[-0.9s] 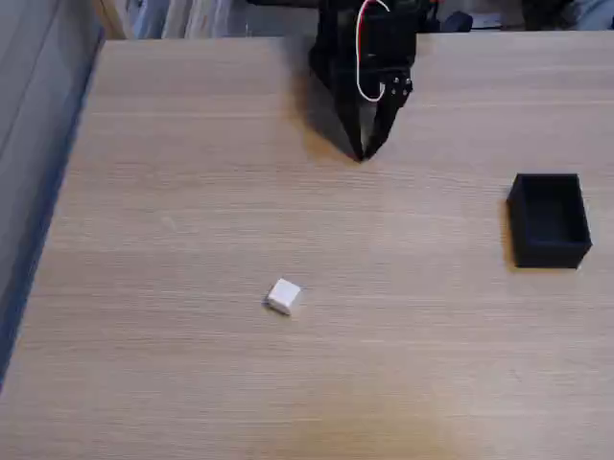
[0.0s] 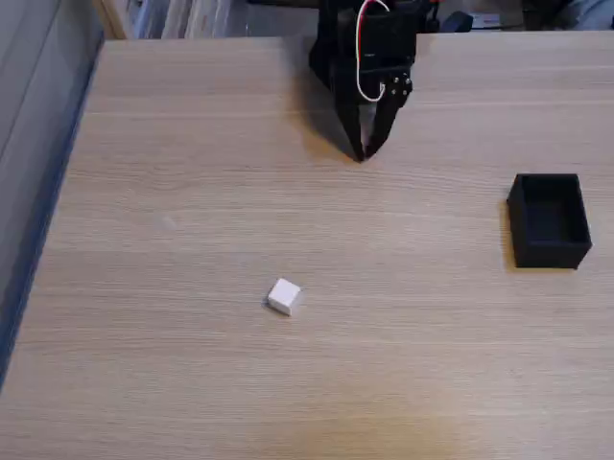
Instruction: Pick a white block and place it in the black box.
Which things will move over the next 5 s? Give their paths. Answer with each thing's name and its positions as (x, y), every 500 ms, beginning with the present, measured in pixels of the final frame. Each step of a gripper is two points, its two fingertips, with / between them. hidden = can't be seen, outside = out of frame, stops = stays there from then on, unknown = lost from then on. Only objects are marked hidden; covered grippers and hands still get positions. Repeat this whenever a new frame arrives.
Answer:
white block: (284, 297) (284, 297) (284, 297) (284, 297) (284, 297) (284, 297) (284, 297) (284, 297) (287, 288) (305, 243) (322, 198)
gripper: (365, 157)/(365, 157) (364, 157)/(364, 157) (365, 157)/(365, 157) (370, 162)/(370, 162) (339, 200)/(370, 207) (313, 225)/(351, 240) (287, 255)/(327, 275) (279, 281)/(319, 302) (266, 297)/(307, 317) (268, 290)/(282, 298) (287, 222)/(303, 225)

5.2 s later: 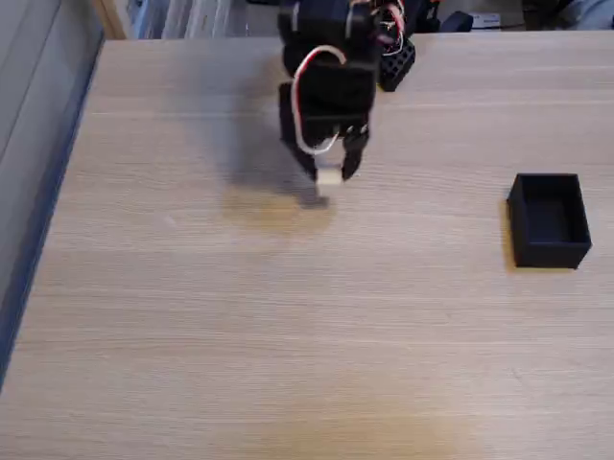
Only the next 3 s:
white block: (329, 180) (467, 141) (545, 179) (543, 192) (542, 205) stops
gripper: (321, 181)/(338, 181) (454, 149)/(469, 144) (530, 185)/(546, 179) (545, 192)/(586, 177) (434, 165)/(434, 165) (370, 162)/(370, 162) (371, 157)/(371, 157)

